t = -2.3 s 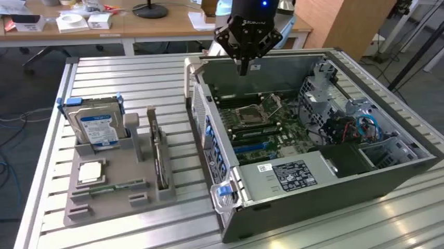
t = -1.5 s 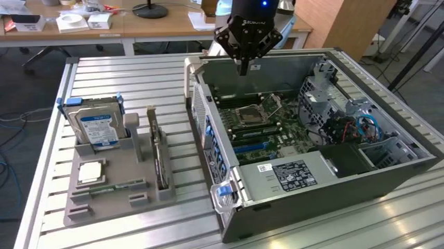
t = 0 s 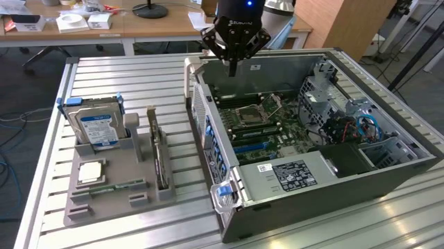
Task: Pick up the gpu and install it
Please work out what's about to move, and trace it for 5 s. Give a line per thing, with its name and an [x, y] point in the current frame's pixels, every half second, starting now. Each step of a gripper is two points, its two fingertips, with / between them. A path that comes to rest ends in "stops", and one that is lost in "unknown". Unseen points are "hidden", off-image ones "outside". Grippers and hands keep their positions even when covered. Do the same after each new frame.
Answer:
gripper: [228, 75]/[228, 75] [222, 76]/[222, 76] [217, 76]/[217, 76] [213, 77]/[213, 77] [209, 78]/[209, 78] [204, 78]/[204, 78] [199, 79]/[198, 79] [192, 80]/[192, 80] [185, 81]/[185, 81] [179, 82]/[179, 82] [172, 83]/[172, 83]

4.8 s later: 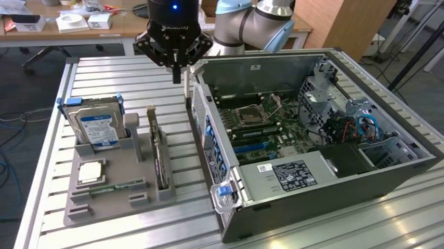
gripper: [175, 83]/[175, 83] [168, 84]/[168, 84] [162, 85]/[162, 85] [156, 86]/[156, 86] [151, 86]/[151, 86] [148, 87]/[148, 87] [148, 87]/[148, 87] [149, 89]/[148, 89] [149, 93]/[149, 93] [150, 97]/[150, 97] [150, 101]/[150, 101]

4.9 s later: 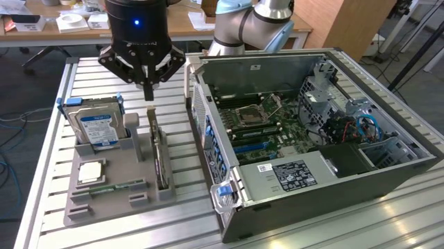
gripper: [150, 100]/[150, 100] [151, 104]/[150, 104] [151, 104]/[150, 104] [151, 104]/[150, 104] [151, 104]/[150, 104] [155, 104]/[146, 104] [160, 103]/[140, 104] [163, 103]/[137, 104] [163, 106]/[138, 107] [164, 110]/[139, 111] [164, 113]/[140, 115]

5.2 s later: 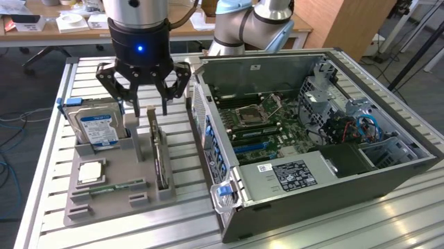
gripper: [164, 115]/[140, 116] [165, 118]/[141, 120] [165, 121]/[141, 123] [165, 124]/[142, 126] [166, 127]/[143, 129] [166, 131]/[143, 132] [166, 134]/[144, 136] [166, 137]/[144, 138] [166, 139]/[145, 141] [167, 141]/[145, 143] [167, 143]/[145, 145]

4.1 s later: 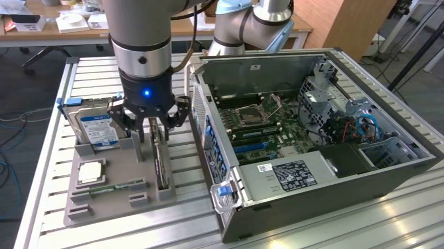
gripper: [166, 139]/[145, 141] [167, 141]/[145, 143] [167, 143]/[145, 145] [167, 145]/[145, 147] [167, 147]/[146, 149] [167, 148]/[146, 150] [167, 149]/[146, 151] [167, 150]/[146, 152] stops

